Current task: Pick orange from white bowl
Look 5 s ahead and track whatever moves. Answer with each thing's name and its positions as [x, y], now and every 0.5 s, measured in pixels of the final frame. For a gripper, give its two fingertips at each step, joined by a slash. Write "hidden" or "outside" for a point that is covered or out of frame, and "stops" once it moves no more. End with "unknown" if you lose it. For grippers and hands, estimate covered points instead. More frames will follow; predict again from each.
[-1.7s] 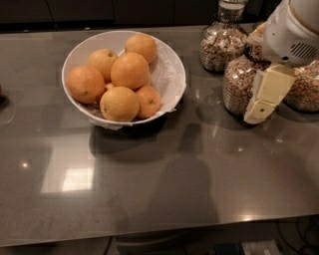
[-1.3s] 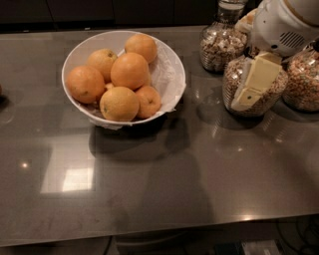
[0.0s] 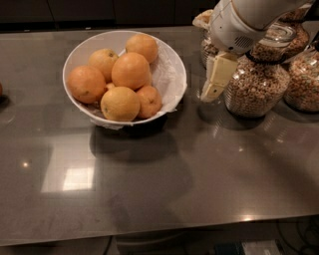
robot gripper: [194, 22]/[205, 100] [177, 22]/[193, 93] [172, 21]/[191, 88] [166, 17]/[187, 82] [151, 7]/[175, 72] [139, 1]/[165, 63] [135, 5]/[161, 63] [134, 12]/[157, 66] [132, 20]/[154, 69] [132, 25]/[151, 66] [132, 26]/[151, 66]

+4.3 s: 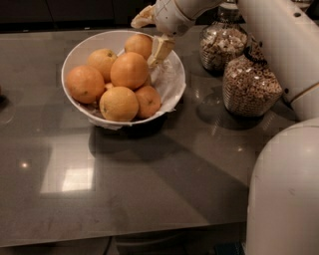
orange: [141, 48] [141, 48] [141, 48] [139, 48] [138, 48] [138, 48] [138, 48] [137, 46] [143, 40] [150, 32] [155, 25]
robot gripper: [132, 25]/[151, 66] [132, 25]/[151, 66] [132, 28]/[152, 67] [130, 32]/[151, 68] [130, 33]/[151, 68] [131, 34]/[150, 67] [131, 34]/[149, 65] [129, 32]/[148, 63] [133, 26]/[153, 57] [138, 18]/[159, 50] [141, 10]/[163, 44]

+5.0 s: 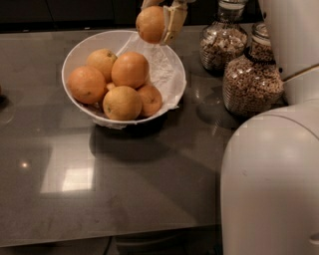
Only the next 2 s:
orange: [155, 25] [153, 35] [150, 41] [149, 42] [150, 44]
robot gripper: [141, 10]/[163, 44] [140, 19]/[161, 55] [139, 23]/[155, 61] [138, 23]/[153, 62] [139, 24]/[154, 65]

